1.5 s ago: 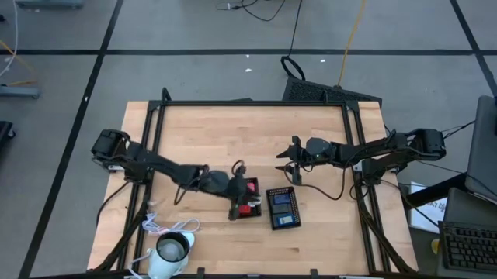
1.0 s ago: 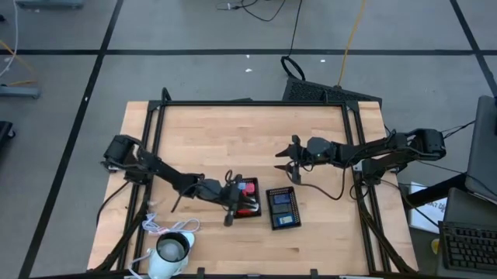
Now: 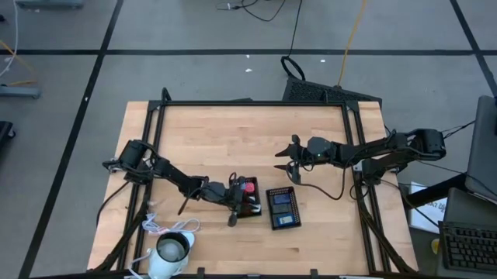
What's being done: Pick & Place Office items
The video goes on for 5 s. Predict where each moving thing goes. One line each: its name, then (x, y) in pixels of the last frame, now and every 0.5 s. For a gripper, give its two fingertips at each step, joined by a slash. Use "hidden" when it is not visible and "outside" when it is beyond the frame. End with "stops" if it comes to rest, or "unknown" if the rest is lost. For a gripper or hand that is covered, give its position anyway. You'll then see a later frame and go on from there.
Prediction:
robot's left gripper: (257, 208)/(257, 211) (258, 203)/(257, 211) (257, 199)/(256, 210) (236, 177)/(234, 189) (210, 167)/(208, 179) (205, 154)/(205, 165) (194, 148)/(195, 159) (191, 143)/(193, 153) stops
robot's right gripper: (274, 165)/(274, 156) (274, 165)/(275, 156) (274, 165)/(275, 156) (274, 165)/(275, 156) (274, 165)/(275, 156) (274, 165)/(275, 156) (275, 165)/(276, 156) (292, 161)/(293, 151) (304, 156)/(305, 147) (306, 157)/(307, 148) (305, 168)/(306, 158)

